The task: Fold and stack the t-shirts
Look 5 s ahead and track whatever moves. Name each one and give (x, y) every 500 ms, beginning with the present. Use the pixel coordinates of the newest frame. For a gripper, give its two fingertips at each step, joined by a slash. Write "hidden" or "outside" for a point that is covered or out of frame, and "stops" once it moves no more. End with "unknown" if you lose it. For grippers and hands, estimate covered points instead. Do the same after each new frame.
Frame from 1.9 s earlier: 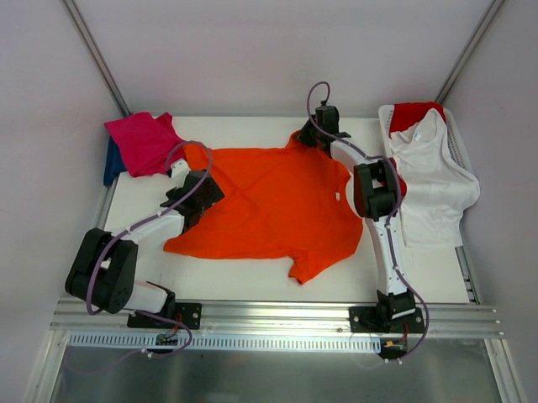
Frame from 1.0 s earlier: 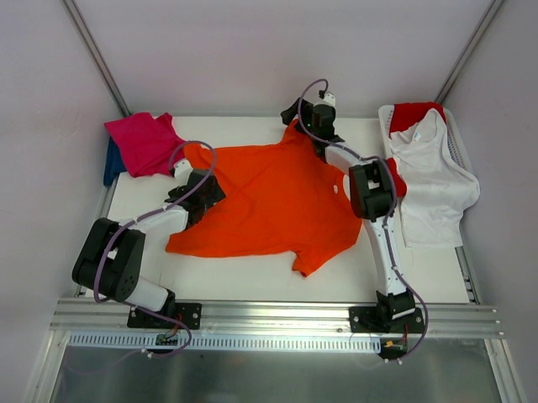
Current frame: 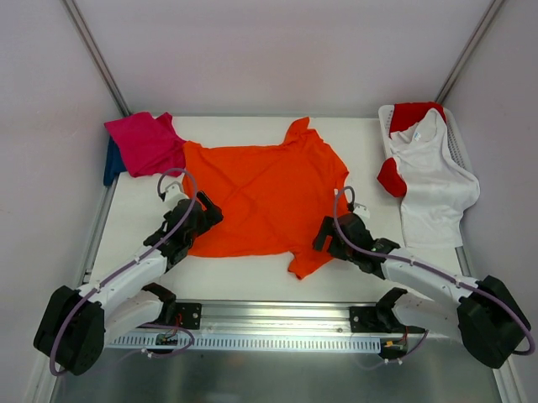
robot's left gripper: (197, 221)/(218, 208) (199, 225)/(219, 212) (200, 230)/(221, 217) (200, 232)/(221, 220) (198, 232)/(220, 220) (199, 231)/(221, 219) (203, 222)/(225, 210) (204, 225)/(225, 213) stops
robot's right gripper: (314, 242)/(339, 250) (324, 268)/(351, 275) (322, 282)/(351, 288) (311, 271)/(340, 274) (311, 255)/(314, 255) (315, 263)/(315, 263) (327, 249)/(327, 249) (294, 204)/(321, 204) (326, 234)/(356, 235) (330, 258)/(360, 261) (309, 268)/(335, 270)

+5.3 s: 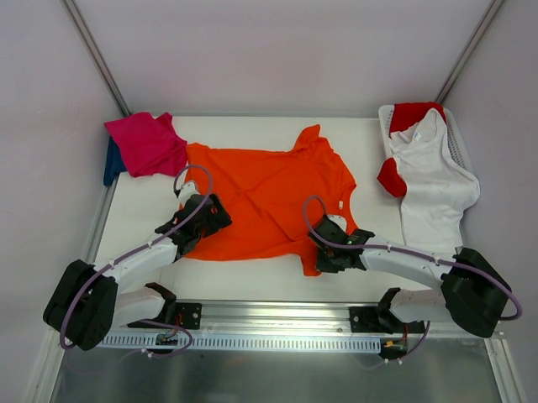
orange t-shirt: (271, 202) (271, 203) (273, 210) (274, 215) stops
robot's left gripper: (206, 226)/(228, 215) (204, 227)/(226, 217) (208, 249)/(230, 240) (182, 282)/(209, 265) (167, 277)/(186, 254) (163, 276)/(176, 262) (166, 275)/(179, 260) (174, 265)/(181, 255) (178, 260)/(178, 259) (180, 258)/(181, 258) (183, 257)/(184, 256)
robot's right gripper: (319, 269)/(319, 269) (326, 271)/(326, 271) (320, 282)/(320, 282) (302, 296)/(331, 291) (309, 293)/(337, 286) (312, 285)/(340, 278) (312, 284)/(340, 278) (311, 285)/(339, 279) (315, 280)/(342, 275) (321, 305)/(346, 307) (298, 300)/(324, 307)

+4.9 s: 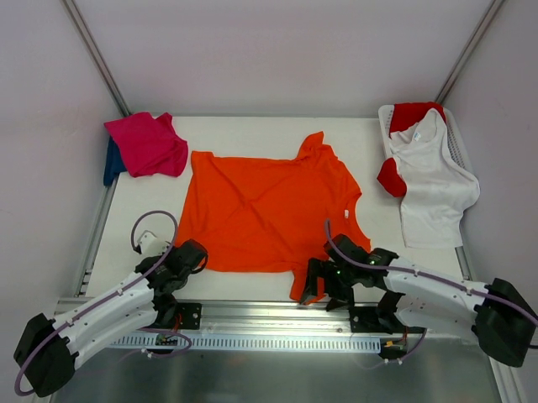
orange t-shirt: (274, 215) (274, 215) (274, 215) (276, 218) (279, 220) (281, 217) (282, 211) (282, 203) (279, 200) stops
robot's left gripper: (183, 257)/(183, 256) (183, 257)/(183, 257) (183, 257)/(183, 256) (183, 257)/(184, 256) (185, 255)/(185, 255) (191, 230)/(192, 230) (182, 228)/(183, 227) (183, 217)/(183, 217) (183, 210)/(184, 209) (185, 207)/(186, 206) (179, 221)/(199, 201)
robot's right gripper: (302, 302)/(327, 308) (297, 301)/(321, 306) (296, 275)/(320, 277) (314, 286)/(319, 286) (331, 291)/(331, 291) (328, 270)/(328, 270) (335, 259)/(335, 259) (338, 248)/(338, 248) (329, 230)/(329, 230) (329, 224)/(329, 224) (324, 222)/(352, 220)

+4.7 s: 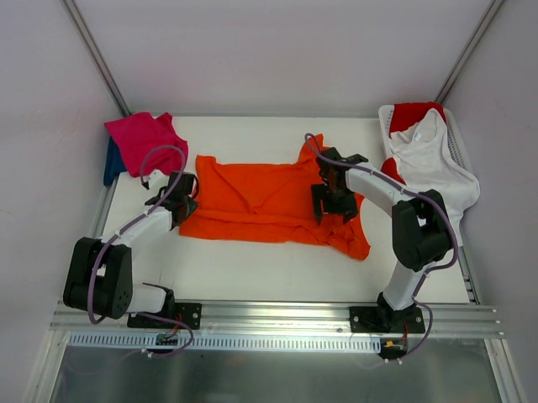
robot's left gripper: (184, 211)/(189, 206) (179, 221)/(199, 200) (181, 219)/(200, 199) (180, 221)/(200, 202) (180, 222)/(200, 203) (181, 222)/(201, 203) (181, 224)/(201, 205) stops
robot's right gripper: (321, 223)/(344, 221) (326, 221)/(354, 220) (340, 241)/(370, 241) (340, 247)/(369, 248) (348, 245)/(358, 246) (347, 245)/(355, 245) (353, 235)/(353, 235) (351, 225)/(351, 225) (352, 209)/(352, 209) (357, 210)/(357, 210) (349, 207)/(376, 208)

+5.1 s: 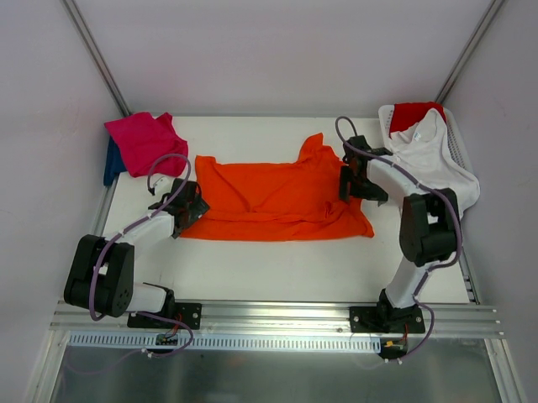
robot's left gripper: (180, 227)/(201, 209) (182, 228)/(203, 210) (181, 231)/(203, 213) (180, 232)/(201, 214) (180, 233)/(201, 216) (184, 209)/(205, 191) (187, 149)/(211, 134) (187, 157)/(207, 145) (186, 158)/(204, 145) (197, 157)/(208, 146) (201, 160)/(204, 157)
robot's right gripper: (350, 202)/(378, 203) (336, 215)/(363, 217) (350, 231)/(350, 231) (335, 214)/(335, 214) (320, 191)/(320, 191) (311, 165)/(337, 168) (321, 179)/(349, 181) (333, 187)/(361, 191) stops

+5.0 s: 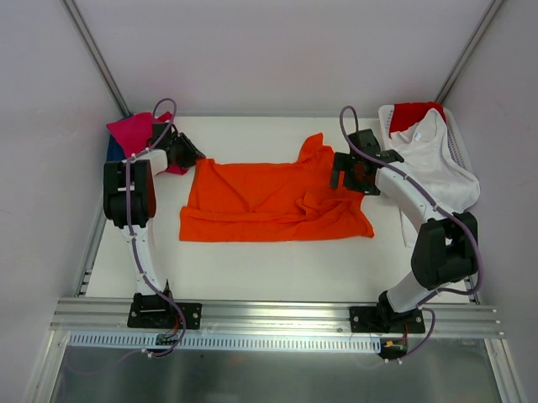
robot's left gripper: (200, 160)/(205, 156) (196, 161)/(197, 160) (196, 162)/(197, 162) (197, 161)/(197, 160) (196, 161)/(197, 160) (195, 161)/(196, 161) (194, 155)/(194, 155) (187, 155)/(187, 155) (188, 159)/(189, 158) (189, 164)/(189, 163) (187, 171)/(188, 171)
robot's right gripper: (335, 188)/(364, 192) (324, 152)/(349, 158) (317, 138)/(336, 148) (316, 131)/(330, 143) (316, 141)/(317, 142) (318, 141)/(318, 141) (319, 121)/(319, 121) (322, 130)/(322, 130) (331, 137)/(331, 137) (336, 164)/(336, 164) (334, 190)/(334, 190)

